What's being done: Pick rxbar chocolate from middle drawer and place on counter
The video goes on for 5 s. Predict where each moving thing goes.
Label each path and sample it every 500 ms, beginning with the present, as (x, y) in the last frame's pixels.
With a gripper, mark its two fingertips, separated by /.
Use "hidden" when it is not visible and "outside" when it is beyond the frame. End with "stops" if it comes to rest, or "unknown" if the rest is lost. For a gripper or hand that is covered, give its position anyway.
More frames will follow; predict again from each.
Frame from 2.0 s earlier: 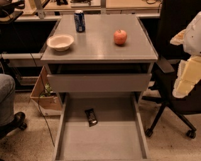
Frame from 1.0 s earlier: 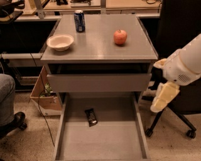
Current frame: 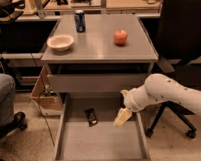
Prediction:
black rxbar chocolate bar: (91, 117) (91, 117) (91, 117) (91, 117) (91, 117) (91, 117) (91, 117) (90, 119) (92, 120) (96, 121) (102, 122)
robot gripper: (116, 125)/(121, 92) (110, 125)/(118, 95) (105, 125)/(115, 98) (94, 125)/(105, 102) (87, 126)/(98, 106) (82, 126)/(94, 109) (81, 125)/(93, 110) (83, 120)/(90, 113) (86, 120)/(91, 114) (89, 121)/(94, 115) (95, 121)/(100, 114)

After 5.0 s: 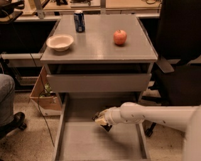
black rxbar chocolate bar: (102, 122) (111, 115) (121, 104) (121, 100) (121, 88) (122, 74) (123, 58) (123, 50) (121, 46) (121, 49) (121, 50)
robot gripper: (95, 121)/(100, 114) (104, 113)/(108, 107) (113, 102)/(118, 96) (113, 98)/(117, 92) (113, 86)/(117, 79) (113, 73)/(118, 64) (114, 57)/(119, 48) (114, 49)/(118, 40) (113, 46)/(117, 37) (113, 48)/(117, 41) (113, 51)/(118, 39)

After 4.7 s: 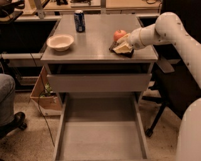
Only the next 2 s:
red apple: (120, 37) (124, 34) (128, 31) (131, 28) (134, 24)
robot gripper: (113, 49)/(117, 42) (113, 52)/(119, 38) (112, 55)/(121, 34) (117, 58)/(128, 32) (135, 65)/(144, 34)

